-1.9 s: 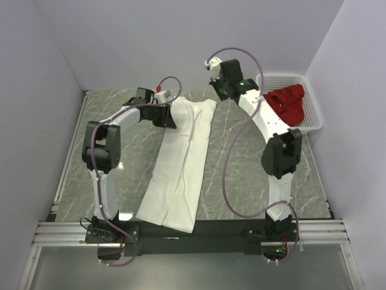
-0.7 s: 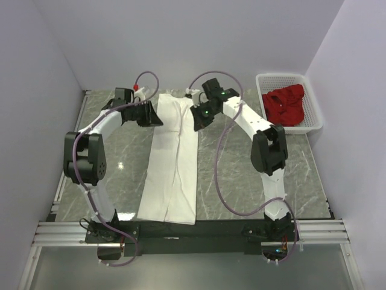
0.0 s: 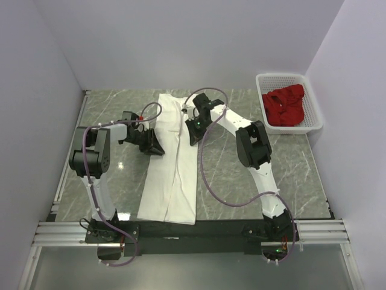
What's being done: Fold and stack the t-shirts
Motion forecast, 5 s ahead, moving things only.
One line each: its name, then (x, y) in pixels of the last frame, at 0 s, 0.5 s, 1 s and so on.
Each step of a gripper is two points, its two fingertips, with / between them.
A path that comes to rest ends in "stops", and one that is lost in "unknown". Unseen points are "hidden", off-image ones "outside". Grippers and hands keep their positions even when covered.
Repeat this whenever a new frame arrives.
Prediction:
robot's left gripper: (162, 154)/(164, 153) (166, 147)/(169, 145) (154, 139)/(159, 140) (137, 166)/(138, 177) (133, 168)/(136, 180) (132, 169)/(135, 181) (133, 176)/(134, 189) (148, 203)/(141, 215) (150, 202)/(143, 212) (154, 208)/(146, 216) (152, 212)/(152, 212)
robot's right gripper: (191, 145)/(191, 145) (198, 134)/(198, 134) (203, 134)/(204, 134) (190, 196)/(189, 186) (182, 217)/(180, 210) (186, 222)/(183, 213) (187, 214)/(187, 214) (196, 213)/(196, 213) stops

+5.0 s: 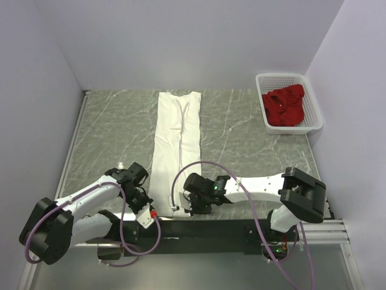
white t-shirt with black print: (176, 156) (178, 154) (179, 146) (179, 139) (179, 135) (179, 132) stops
robot's left gripper: (152, 212)/(152, 212) (156, 204)/(156, 204) (158, 171)/(158, 171) (161, 148)/(161, 148) (160, 136)/(160, 136) (161, 134)/(161, 134) (152, 126)/(153, 136) (157, 146)/(157, 157) (164, 156)/(163, 167) (161, 159)/(160, 168) (160, 161)/(159, 170)
robot's right gripper: (197, 212)/(197, 212) (197, 211)/(197, 211) (200, 176)/(200, 176) (201, 151)/(201, 151) (196, 135)/(196, 135) (198, 135)/(198, 135) (199, 132)/(200, 125) (202, 144)/(203, 141) (202, 166)/(202, 162) stops

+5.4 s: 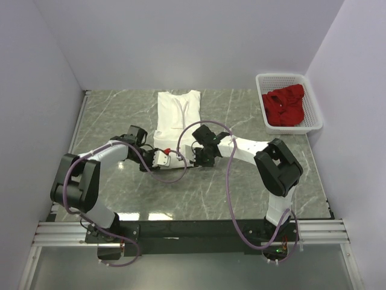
white t-shirt with black print: (179, 131) (180, 132) (182, 134) (183, 152) (183, 164) (183, 170) (182, 183) stops
robot's left gripper: (160, 164)/(159, 171) (160, 167)/(160, 167) (160, 156)/(160, 156) (155, 180)/(155, 180) (161, 150)/(161, 150) (165, 147)/(165, 147) (164, 168)/(164, 168) (176, 158)/(176, 166) (186, 167)/(185, 175) (187, 170)/(187, 170) (187, 169)/(187, 169)
robot's right gripper: (203, 165)/(203, 165) (203, 167)/(203, 167) (205, 154)/(205, 154) (213, 177)/(213, 177) (210, 155)/(210, 155) (209, 151)/(209, 151) (208, 177)/(208, 177) (198, 148)/(198, 148) (190, 153)/(190, 153) (187, 163)/(187, 163) (188, 164)/(188, 164)

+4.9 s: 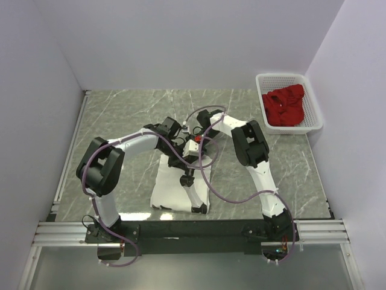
white t-shirt with black print: (182, 185) (183, 182) (185, 177) (185, 178) (185, 178) (185, 178) (185, 178) (185, 176) stops
robot's left gripper: (186, 169)/(186, 169) (188, 161)/(188, 161) (190, 150)/(190, 150) (188, 153)/(188, 153) (189, 156)/(189, 156) (189, 153)/(189, 153) (190, 150)/(190, 150) (183, 136)/(184, 144) (164, 133)/(167, 140) (164, 144)/(167, 146) (169, 146)/(171, 148)
robot's right gripper: (187, 164)/(187, 164) (188, 166)/(188, 166) (189, 167)/(189, 167) (189, 165)/(189, 165) (190, 157)/(190, 157) (191, 161)/(191, 161) (191, 163)/(191, 163) (195, 150)/(197, 150) (216, 141)/(222, 137) (208, 150)/(214, 148) (208, 155)/(213, 153)

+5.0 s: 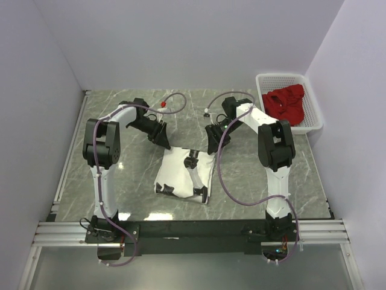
white t-shirt with black print: (185, 174) (187, 169) (189, 162) (191, 155) (191, 155) (191, 155) (192, 156) (192, 156) (192, 156) (218, 161) (253, 167)
robot's left gripper: (168, 146)/(171, 148) (169, 147)/(169, 147) (169, 138)/(169, 138) (159, 126)/(166, 130) (145, 110)/(158, 124) (182, 163)/(188, 159) (178, 173)/(185, 164) (156, 153)/(165, 147) (114, 136)/(131, 132) (109, 138)/(127, 135) (109, 131)/(127, 130)
robot's right gripper: (208, 154)/(213, 152) (211, 159)/(211, 159) (216, 152)/(216, 152) (215, 137)/(223, 134) (211, 129)/(220, 124) (190, 161)/(195, 167) (198, 165)/(204, 174) (205, 143)/(215, 146) (177, 143)/(191, 137) (190, 158)/(201, 151) (246, 173)/(257, 166)

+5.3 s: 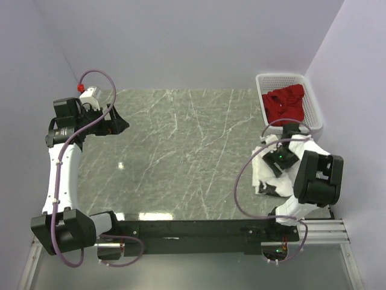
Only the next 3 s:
white t-shirt with black print: (277, 172) (291, 168) stops
robot's left gripper: (111, 125)/(128, 124) (110, 123)/(128, 123) (111, 120)/(128, 121) (111, 121)/(128, 122) (111, 121)/(128, 122) (111, 121)/(128, 122) (115, 156)/(132, 156)
robot's right gripper: (277, 176)/(289, 168) (293, 159)/(307, 150) (282, 176)/(299, 176) (282, 176)/(298, 176) (282, 176)/(298, 175) (283, 143)/(302, 140) (253, 166)/(269, 162)

